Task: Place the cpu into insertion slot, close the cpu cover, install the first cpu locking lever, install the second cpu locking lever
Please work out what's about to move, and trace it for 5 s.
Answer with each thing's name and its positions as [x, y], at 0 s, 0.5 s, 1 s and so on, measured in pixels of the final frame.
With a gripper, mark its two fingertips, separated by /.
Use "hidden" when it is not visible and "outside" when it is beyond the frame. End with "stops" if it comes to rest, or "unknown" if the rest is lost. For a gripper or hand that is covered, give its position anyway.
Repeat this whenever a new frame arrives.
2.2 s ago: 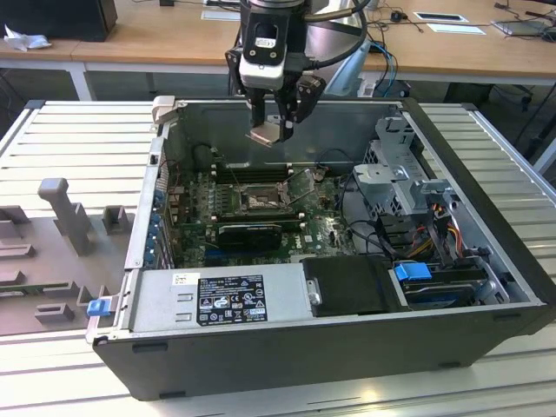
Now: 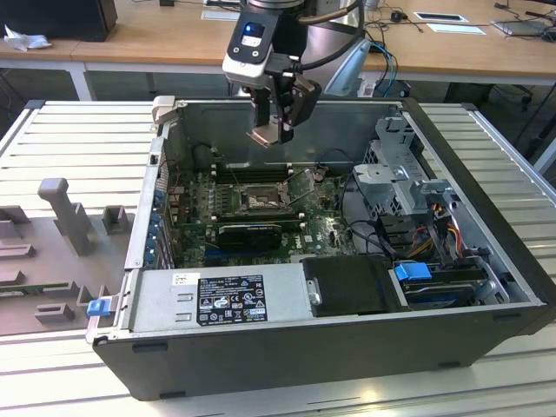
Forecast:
gripper: [285, 156]/[265, 141] [285, 156]/[266, 141] [285, 157]/[267, 141] [285, 158]/[268, 141] [284, 159]/[269, 141] [284, 159]/[270, 141] [284, 160]/[272, 142] [283, 161]/[273, 142] stops

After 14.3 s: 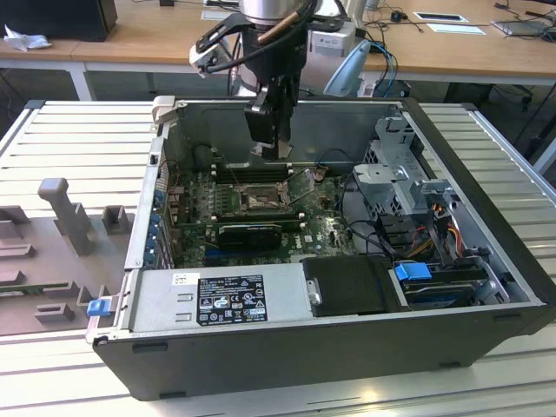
silver square CPU: [272, 149] [272, 153] [272, 157] [272, 161] [271, 165] [271, 170] [270, 175] [270, 178] [269, 182] [268, 186] [268, 189]
gripper: [274, 174]/[284, 155] [275, 178]/[282, 158] [277, 183]/[279, 163] [278, 187]/[277, 167] [279, 192]/[275, 172] [278, 195]/[275, 175] [278, 198]/[273, 179] [277, 203]/[273, 184] [277, 208]/[272, 189] [276, 210]/[272, 192] [274, 212]/[270, 193]

